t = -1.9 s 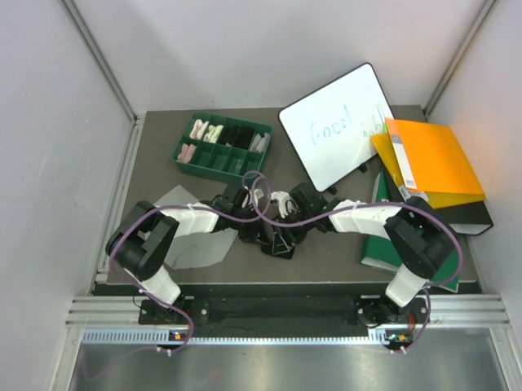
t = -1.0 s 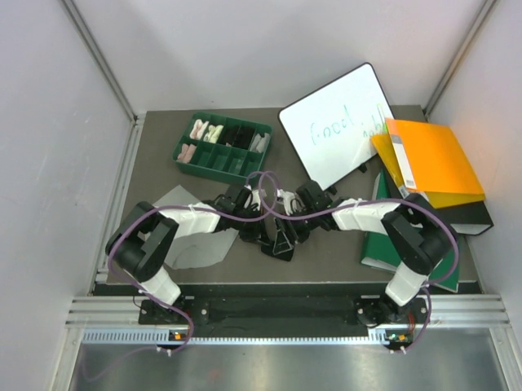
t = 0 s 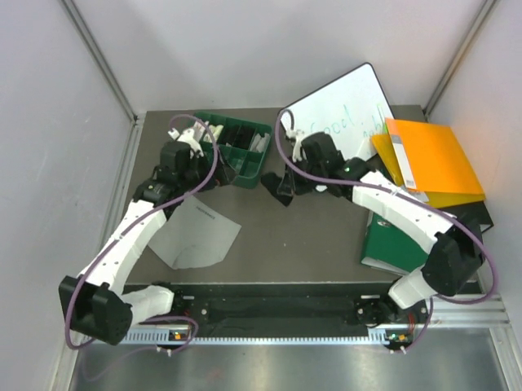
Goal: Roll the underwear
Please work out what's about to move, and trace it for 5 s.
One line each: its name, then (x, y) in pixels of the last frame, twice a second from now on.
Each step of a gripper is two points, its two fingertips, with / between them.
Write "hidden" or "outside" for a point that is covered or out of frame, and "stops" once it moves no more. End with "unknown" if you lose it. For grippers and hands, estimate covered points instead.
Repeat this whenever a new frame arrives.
black underwear: (277, 189) (260, 154) (253, 163) stops
left gripper: (226, 185)/(237, 173) (214, 181)/(225, 170) (213, 188)/(223, 177) (212, 192)/(223, 180) (213, 193)/(223, 181) (212, 194)/(223, 181) (207, 196)/(217, 183) (200, 198)/(209, 186) stops
right gripper: (278, 193)/(287, 195) (256, 154)/(263, 157) (247, 163)/(255, 166) (242, 168)/(251, 172) (240, 167)/(250, 172) (238, 165)/(249, 172) (237, 162)/(248, 170) (240, 196)/(251, 201) (239, 218)/(249, 220) (235, 225)/(245, 225) (235, 228)/(242, 228)

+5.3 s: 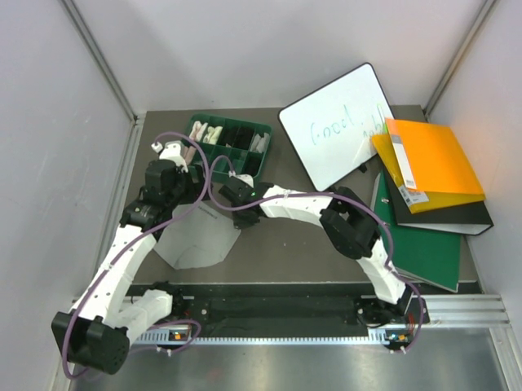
grey underwear: (193, 231) (231, 233) (244, 231) stops
left gripper: (198, 201)/(209, 189) (244, 228)/(254, 213) (290, 259)/(300, 241) (283, 265)/(293, 246) (277, 271)/(288, 251) (277, 273)/(288, 254) (277, 275)/(287, 257) (276, 274)/(285, 261) (278, 275)/(285, 267) (280, 277)/(285, 272) (283, 275)/(286, 272)
right gripper: (237, 228)/(241, 228) (275, 231)/(279, 231) (299, 232)/(303, 231) stops

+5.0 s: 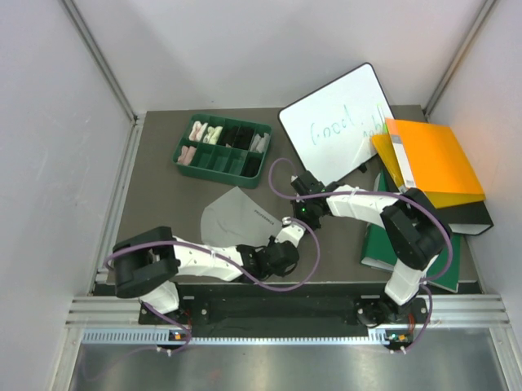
grey underwear: (245, 231) (261, 240) (263, 242) (259, 244) (254, 240) (251, 236) (250, 234) (250, 231) stops
left gripper: (282, 275)/(285, 272) (300, 275)/(303, 271) (293, 257)/(297, 254) (268, 242)/(272, 239) (251, 234)/(255, 231) (244, 230)/(247, 227) (238, 224)/(242, 220) (233, 221)/(236, 218) (228, 220)/(231, 217) (224, 221)/(228, 217) (220, 219)/(230, 213)
right gripper: (299, 233)/(303, 232) (315, 230)/(319, 229) (308, 222)/(312, 222) (283, 210)/(287, 210) (266, 203)/(271, 202) (257, 199)/(261, 199) (253, 196)/(257, 196) (250, 194)/(254, 194) (249, 193)/(253, 194) (247, 196)/(252, 196) (241, 198)/(254, 199)

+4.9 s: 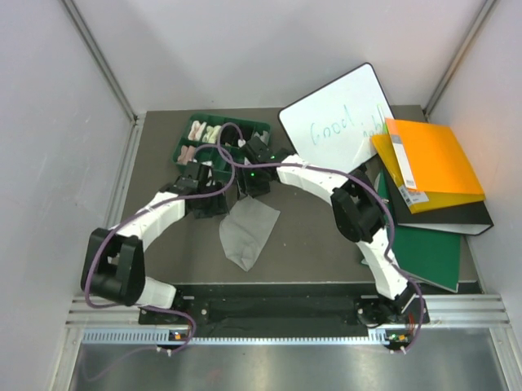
left gripper: (219, 217)/(228, 211) (233, 237)/(244, 231) (242, 254)/(254, 248) (240, 263)/(250, 257) (239, 266)/(245, 262) (234, 268)/(240, 264) (233, 254)/(242, 246) (230, 227)/(239, 222) (229, 230)/(237, 224) (228, 237)/(237, 230) (228, 237)/(237, 229)
right gripper: (239, 197)/(252, 198) (259, 203)/(271, 204) (273, 209)/(285, 209) (271, 213)/(281, 213) (273, 213)/(278, 212) (275, 211)/(279, 211) (277, 212)/(282, 211) (282, 219)/(292, 219) (281, 225)/(292, 225) (279, 230)/(291, 231) (281, 229)/(290, 229)

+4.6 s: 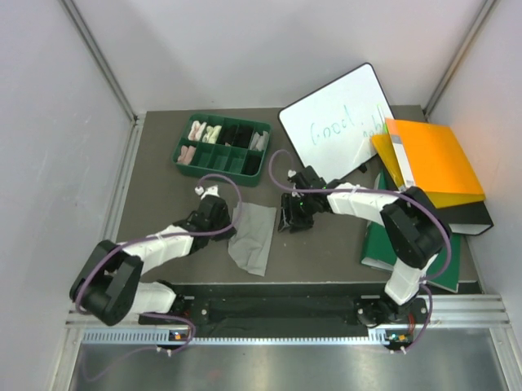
grey underwear: (253, 237) (259, 234) (265, 232) (272, 227) stops
left gripper: (228, 239)/(237, 231) (228, 236)/(237, 228) (228, 233)/(237, 225) (228, 228)/(236, 221) (232, 225)/(239, 219) (235, 222)/(240, 217) (236, 220)/(240, 216) (236, 218)/(240, 214) (236, 216)/(240, 212) (234, 213)/(239, 208) (230, 208)/(237, 201)
right gripper: (279, 231)/(290, 232) (281, 229)/(290, 228) (283, 226)/(290, 225) (289, 219)/(297, 217) (290, 228)/(301, 225) (290, 235)/(303, 231) (288, 237)/(300, 233) (286, 240)/(298, 237) (283, 245)/(296, 241) (278, 247)/(290, 243) (267, 247)/(278, 243)

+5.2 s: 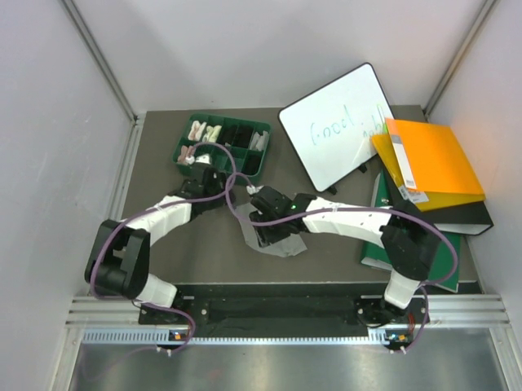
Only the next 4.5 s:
left gripper: (228, 206)/(236, 198) (215, 209)/(224, 199) (207, 210)/(216, 200) (206, 211)/(215, 200) (206, 211)/(216, 201) (206, 212)/(218, 203) (203, 216)/(215, 207) stops
right gripper: (261, 247)/(272, 243) (247, 242)/(258, 239) (238, 239)/(248, 237) (240, 240)/(246, 238) (246, 235)/(250, 234) (253, 228)/(258, 226) (265, 221)/(269, 219) (273, 218)/(277, 216) (277, 218)/(281, 216) (280, 218)/(284, 216)

